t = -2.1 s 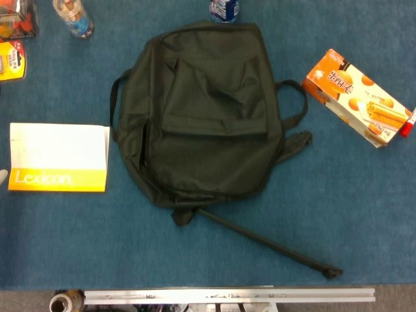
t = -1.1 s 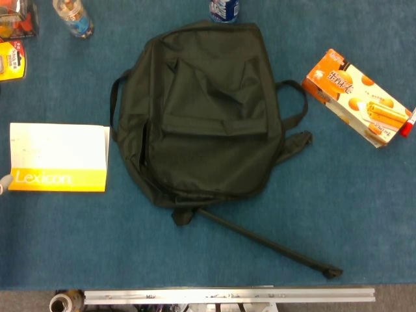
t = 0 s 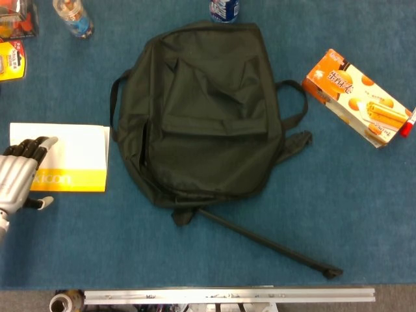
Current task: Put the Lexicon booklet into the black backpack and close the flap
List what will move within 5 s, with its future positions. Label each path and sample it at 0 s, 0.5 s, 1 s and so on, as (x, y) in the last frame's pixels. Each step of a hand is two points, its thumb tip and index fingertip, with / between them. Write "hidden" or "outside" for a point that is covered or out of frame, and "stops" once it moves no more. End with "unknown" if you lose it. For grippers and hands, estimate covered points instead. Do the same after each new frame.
white and yellow Lexicon booklet: (58, 157) (59, 157) (60, 158) (60, 156) (59, 145) (56, 123) (55, 109) (55, 103) (54, 100) (53, 97) (55, 95)
left robot hand: (52, 199)/(57, 138) (58, 196)/(64, 138) (59, 195)/(66, 138) (60, 191)/(67, 136) (59, 178)/(62, 130) (52, 153)/(52, 125) (50, 135)/(49, 119) (51, 128)/(48, 118) (48, 125)/(44, 119) (46, 120)/(43, 116) (45, 117)/(42, 113)

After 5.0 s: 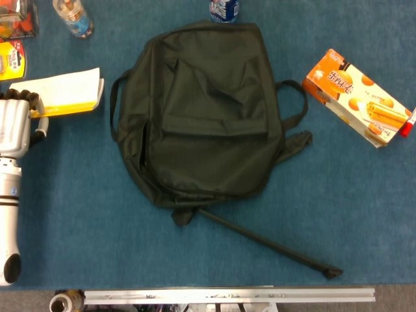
white and yellow Lexicon booklet: (55, 95) (57, 96) (63, 107) (69, 124) (63, 135) (67, 141) (67, 144) (68, 145) (81, 146) (99, 147) (115, 145)
black backpack: (200, 116) (200, 116) (200, 116) (200, 116) (200, 116) (200, 116) (200, 116) (201, 116) (197, 115) (190, 115) (169, 115)
left robot hand: (45, 117)/(42, 113) (38, 114)/(36, 110) (40, 128)/(38, 123) (44, 147)/(43, 142) (38, 158)/(37, 154) (39, 166)/(37, 161) (38, 167)/(37, 162) (38, 168)/(37, 163) (48, 168)/(47, 163) (64, 167)/(64, 162) (87, 166)/(87, 161)
right robot hand: outside outside outside (342, 173)/(340, 97) (266, 192)/(245, 126) (224, 196)/(202, 137) (212, 184)/(191, 136) (216, 138)/(202, 115) (206, 100)/(196, 89) (183, 79)/(173, 67) (172, 66)/(161, 53)

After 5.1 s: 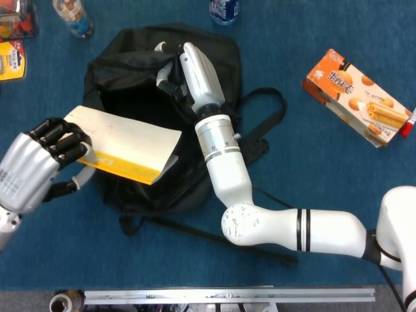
white and yellow Lexicon booklet: (118, 144) (128, 147) (141, 150) (153, 150) (152, 139) (138, 127) (131, 122) (140, 122) (149, 124) (152, 126) (155, 127)
black backpack: (164, 116) (164, 112) (161, 112) (155, 112) (152, 112) (151, 108) stops
left robot hand: (92, 166)/(92, 161) (108, 170)/(108, 165) (118, 172)/(118, 167) (128, 168)/(129, 162) (126, 156)/(126, 151) (109, 144)/(109, 138) (104, 138)/(104, 133) (118, 139)/(118, 134) (128, 142)/(128, 136) (132, 146)/(132, 140) (135, 147)/(134, 138)
right robot hand: (170, 64)/(159, 51) (173, 54)/(161, 41) (164, 57)/(153, 45) (163, 54)/(151, 42) (164, 53)/(152, 40) (165, 53)/(153, 40) (164, 54)/(153, 41) stops

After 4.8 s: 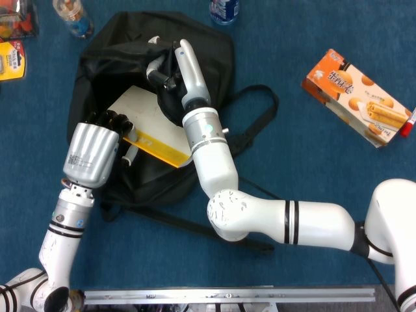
left robot hand: (135, 146)/(135, 140) (135, 147)/(133, 135) (119, 156)/(118, 110) (95, 162)/(88, 105) (79, 164)/(68, 105) (73, 161)/(62, 101) (72, 160)/(60, 99) (65, 158)/(52, 98) (60, 158)/(46, 98) (55, 157)/(39, 96) (49, 157)/(34, 96)
right robot hand: (163, 56)/(151, 44) (163, 56)/(151, 44) (166, 57)/(153, 44) (157, 74)/(151, 49) (127, 110)/(143, 57) (127, 124)/(137, 66) (140, 127)/(146, 63) (140, 148)/(136, 77) (156, 146)/(144, 82) (171, 153)/(154, 82) (232, 115)/(218, 51)

